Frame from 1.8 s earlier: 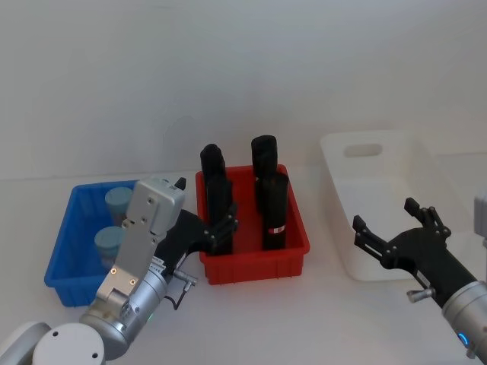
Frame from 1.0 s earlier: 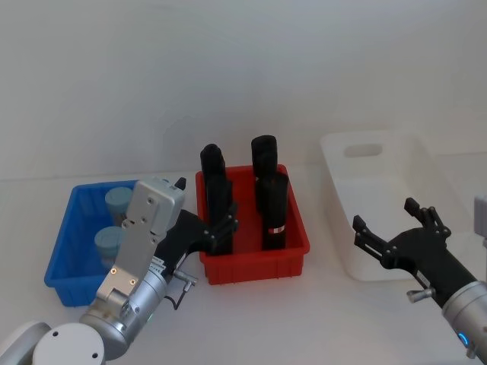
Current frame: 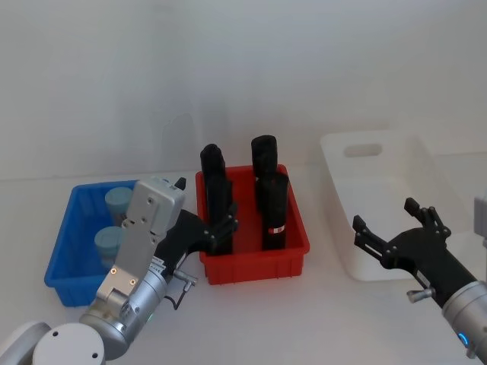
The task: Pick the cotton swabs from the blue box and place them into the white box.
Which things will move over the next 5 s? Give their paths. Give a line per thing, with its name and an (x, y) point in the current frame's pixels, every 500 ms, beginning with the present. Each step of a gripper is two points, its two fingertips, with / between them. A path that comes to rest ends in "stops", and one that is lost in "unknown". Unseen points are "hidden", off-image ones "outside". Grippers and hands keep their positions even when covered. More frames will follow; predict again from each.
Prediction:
cotton swab jar with blue lid: (114, 249) (114, 249) (114, 249) (114, 249) (114, 249) (114, 249) (114, 249) (112, 247) (115, 232) (131, 209) (165, 194)
robot's left gripper: (182, 185)/(231, 208) (176, 184)/(225, 206) (146, 190)/(194, 206) (114, 206)/(162, 216) (93, 220)/(139, 226) (87, 229)/(132, 235) (86, 236)/(129, 241) (91, 235)/(120, 237) (94, 217)/(123, 221) (112, 187)/(142, 196) (146, 169)/(175, 182)

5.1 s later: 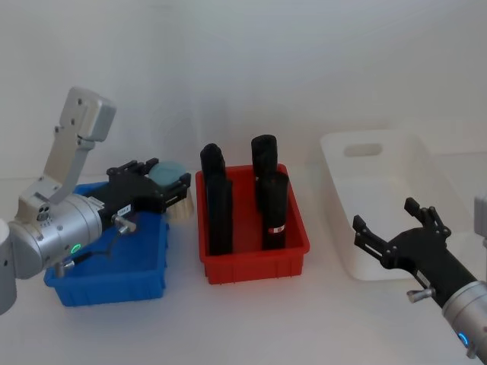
cotton swab jar with blue lid: (172, 192) (218, 194) (249, 197) (258, 198) (261, 198) (262, 198) (262, 198) (262, 198) (260, 195) (261, 192) (281, 188)
robot's left gripper: (155, 167)/(184, 181) (206, 164)/(232, 183) (239, 166)/(263, 188) (248, 166)/(272, 190) (250, 167)/(274, 190) (251, 167)/(275, 190) (252, 167)/(275, 191) (252, 167)/(275, 191) (251, 166)/(274, 190) (245, 162)/(280, 197) (245, 162)/(280, 197)
robot's right gripper: (356, 220)/(406, 203) (356, 220)/(406, 203) (341, 227)/(389, 206) (303, 246)/(346, 215) (269, 263)/(306, 222) (258, 253)/(294, 209) (259, 239)/(295, 196) (252, 229)/(285, 191) (247, 217)/(270, 192) (246, 213)/(268, 189) (266, 206)/(290, 184)

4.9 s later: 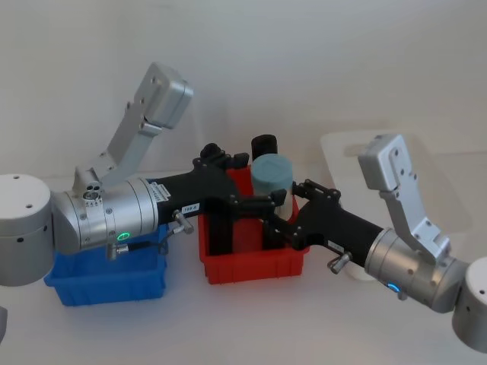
cotton swab jar with blue lid: (272, 189) (316, 185) (359, 180) (403, 176) (391, 213) (378, 235) (378, 239) stops
robot's left gripper: (245, 162)/(280, 197) (245, 162)/(280, 197) (245, 162)/(280, 197) (245, 162)/(280, 197) (245, 162)/(280, 197) (245, 162)/(280, 197) (245, 162)/(280, 197) (245, 162)/(280, 197) (240, 163)/(277, 198) (224, 168)/(265, 200) (208, 173)/(252, 202)
robot's right gripper: (258, 209)/(281, 186) (304, 195)/(330, 176) (356, 182)/(384, 169) (385, 186)/(413, 179) (381, 199)/(409, 192) (374, 200)/(415, 190) (383, 177)/(428, 167) (397, 158)/(444, 148) (391, 167)/(439, 155) (373, 195)/(422, 180) (358, 218)/(407, 201)

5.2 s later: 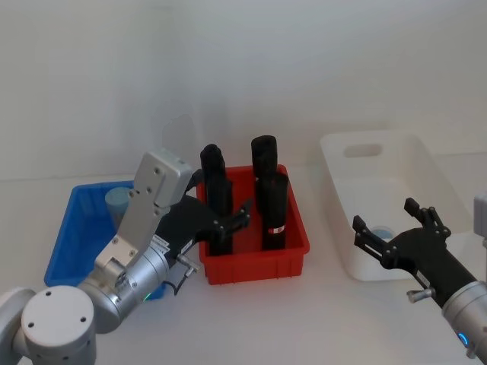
black roll with red label: (275, 211) (275, 211) (275, 211) (275, 211) (275, 211) (275, 211) (274, 211) (274, 211) (276, 200) (287, 170) (328, 158)
robot's left gripper: (200, 176)/(246, 204) (184, 184)/(233, 208) stops
robot's right gripper: (356, 221)/(406, 203) (356, 220)/(406, 203) (356, 221)/(405, 203) (345, 221)/(391, 202) (314, 219)/(356, 198) (284, 214)/(320, 190) (264, 213)/(298, 188) (259, 206)/(283, 188) (262, 192)/(278, 180) (276, 155)/(294, 144) (316, 124)/(337, 115)

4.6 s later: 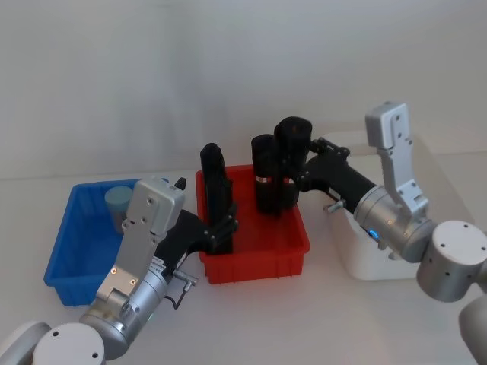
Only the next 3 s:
cotton swab jar with blue lid: hidden hidden (380, 238) (374, 239) (370, 238) (367, 237) (364, 235)
black roll with red label: (290, 163) (337, 157) (384, 151) (400, 183) (402, 196) (402, 201) (402, 207)
robot's right gripper: (282, 147)/(300, 136) (327, 121)/(348, 113) (378, 129)/(401, 123) (394, 145)/(423, 139) (389, 151)/(437, 142) stops

